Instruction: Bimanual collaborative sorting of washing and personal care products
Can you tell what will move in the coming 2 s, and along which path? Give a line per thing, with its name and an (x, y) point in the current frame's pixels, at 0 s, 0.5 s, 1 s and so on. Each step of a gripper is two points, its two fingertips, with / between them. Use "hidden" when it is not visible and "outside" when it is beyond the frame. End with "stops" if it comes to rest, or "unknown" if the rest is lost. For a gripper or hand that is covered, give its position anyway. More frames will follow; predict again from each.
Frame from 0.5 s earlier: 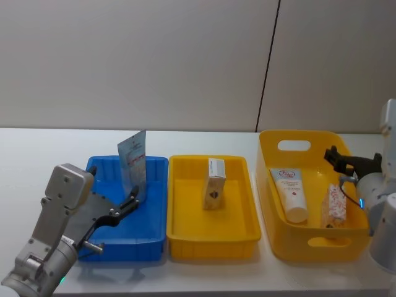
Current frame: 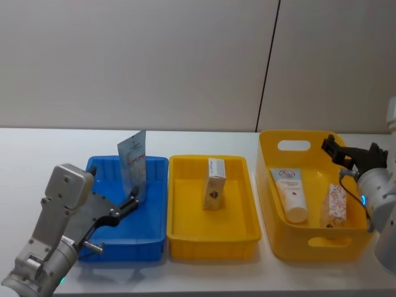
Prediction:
robot's right gripper: (330, 136)/(371, 142) (308, 145)/(350, 146) (278, 171)/(319, 163) (259, 194)/(299, 181) (259, 194)/(299, 182)

